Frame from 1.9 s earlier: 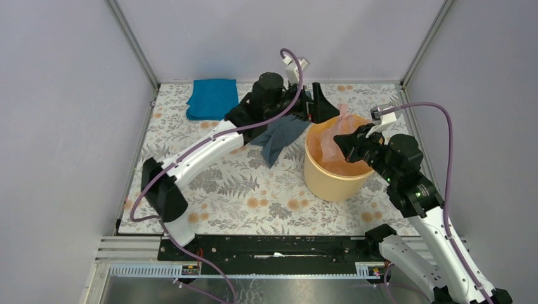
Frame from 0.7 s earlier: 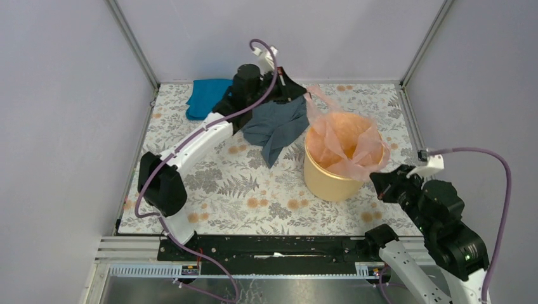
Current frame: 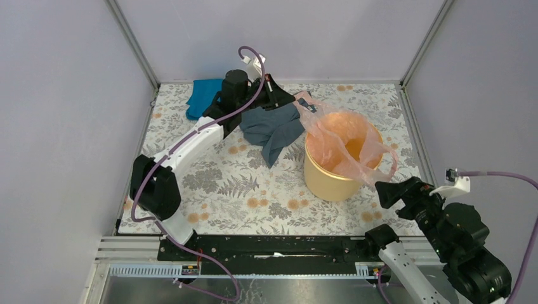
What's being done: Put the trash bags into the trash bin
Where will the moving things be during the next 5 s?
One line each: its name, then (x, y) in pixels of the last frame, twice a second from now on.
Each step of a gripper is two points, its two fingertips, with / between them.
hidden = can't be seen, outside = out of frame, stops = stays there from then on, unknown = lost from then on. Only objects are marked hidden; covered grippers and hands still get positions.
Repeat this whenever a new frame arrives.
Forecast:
pink translucent trash bag: (346, 145) (344, 147) (340, 153) stops
robot's left gripper: (295, 98)/(295, 98) (295, 99)/(295, 99) (277, 118)/(277, 118) (275, 142)/(275, 142) (273, 142)/(273, 142) (270, 145)/(270, 145) (289, 143)/(289, 143) (274, 139)/(284, 139) (273, 123)/(291, 128) (290, 114)/(304, 121) (305, 112)/(307, 113)
robot's right gripper: (377, 181)/(399, 188) (377, 168)/(378, 169) (383, 196)/(383, 196) (381, 201)/(381, 201) (388, 199)/(389, 199) (386, 207)/(387, 208) (379, 181)/(381, 183) (383, 178)/(403, 190) (376, 160)/(401, 160) (369, 142)/(380, 141) (376, 138)/(376, 138)

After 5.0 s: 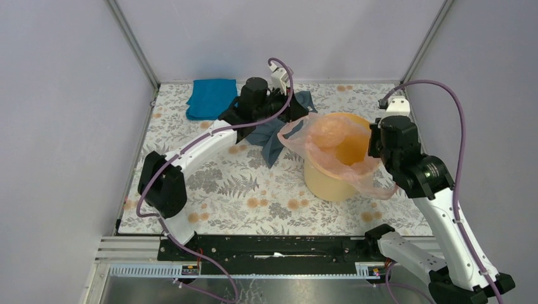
robot's left gripper: (307, 111)/(308, 111) (316, 105)/(316, 105) (315, 118)/(315, 118) (316, 121)/(316, 121) (313, 132)/(313, 132) (310, 136)/(310, 136) stops
robot's right gripper: (376, 138)/(376, 138) (381, 129)/(381, 129) (389, 132)/(389, 132) (393, 131)/(393, 131) (388, 140)/(390, 142) (387, 139)/(414, 149) (341, 160)/(360, 157) (345, 157)/(364, 153) (347, 161)/(347, 161) (340, 201)/(340, 201) (333, 198)/(333, 198)

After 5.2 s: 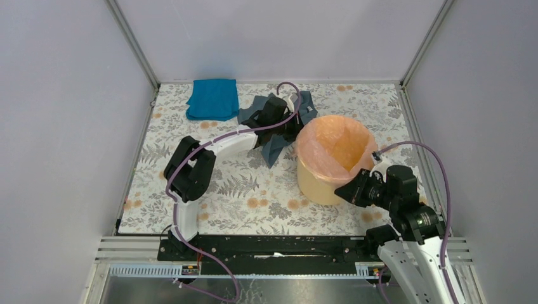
robot's left gripper: (312, 138)/(312, 138) (286, 130)/(300, 127) (275, 155)/(285, 148) (289, 151)/(302, 166) (296, 143)/(304, 152) (300, 144)/(300, 144) (298, 160)/(298, 160) stops
robot's right gripper: (335, 191)/(336, 191) (343, 184)/(345, 185) (344, 182)/(347, 183) (344, 182)/(347, 183) (344, 182)/(347, 183) (345, 182)/(347, 183) (343, 183)/(347, 185) (368, 177)/(383, 183) (379, 158)/(396, 168) (348, 140)/(368, 141) (340, 159)/(356, 160)

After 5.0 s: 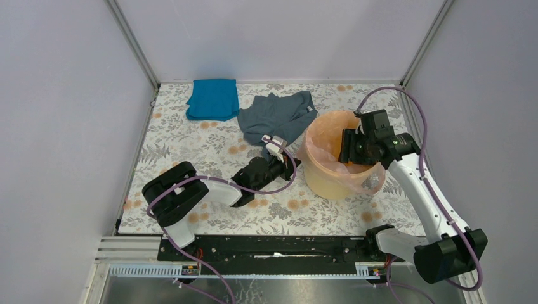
pink translucent trash bag: (343, 151) (343, 151) (343, 151) (343, 150) (344, 150) (345, 148) (345, 148) (344, 148) (344, 148) (346, 148) (359, 158)
yellow trash bin: (341, 155) (341, 155) (342, 155) (342, 155) (343, 154) (345, 152) (345, 152) (345, 152) (345, 152) (346, 153) (359, 162)
robot's left gripper: (301, 160)/(301, 160) (301, 160)/(301, 160) (303, 160)/(303, 160) (303, 161)/(303, 161) (303, 161)/(303, 161) (304, 162)/(304, 162) (305, 162)/(305, 162) (305, 162)/(306, 162) (287, 160)/(302, 168) (273, 137)/(286, 128) (315, 153)/(326, 139)
robot's right gripper: (340, 159)/(355, 160) (325, 138)/(349, 138) (319, 136)/(341, 140) (328, 134)/(351, 137) (329, 162)/(341, 162) (326, 172)/(334, 173) (325, 168)/(341, 169) (327, 150)/(349, 151) (342, 124)/(369, 126) (363, 141)/(391, 139) (369, 154)/(398, 152)

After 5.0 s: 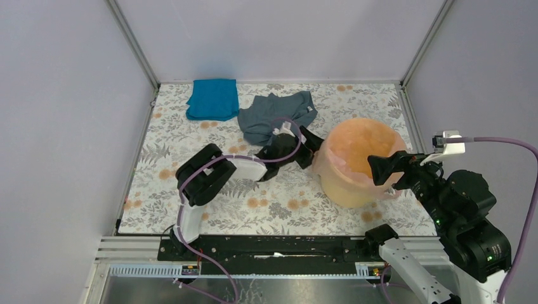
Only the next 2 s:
pink translucent trash bag: (360, 159) (386, 176) (390, 181) stops
yellow trash bin: (360, 163) (386, 179) (390, 183) stops
robot's left gripper: (319, 156)/(329, 142) (347, 169)/(358, 154) (301, 149)/(315, 136) (204, 95)/(225, 92) (163, 100)/(192, 102)
robot's right gripper: (370, 155)/(398, 152) (375, 161)/(403, 158) (379, 160)/(407, 159) (384, 147)/(414, 146) (381, 134)/(412, 134)

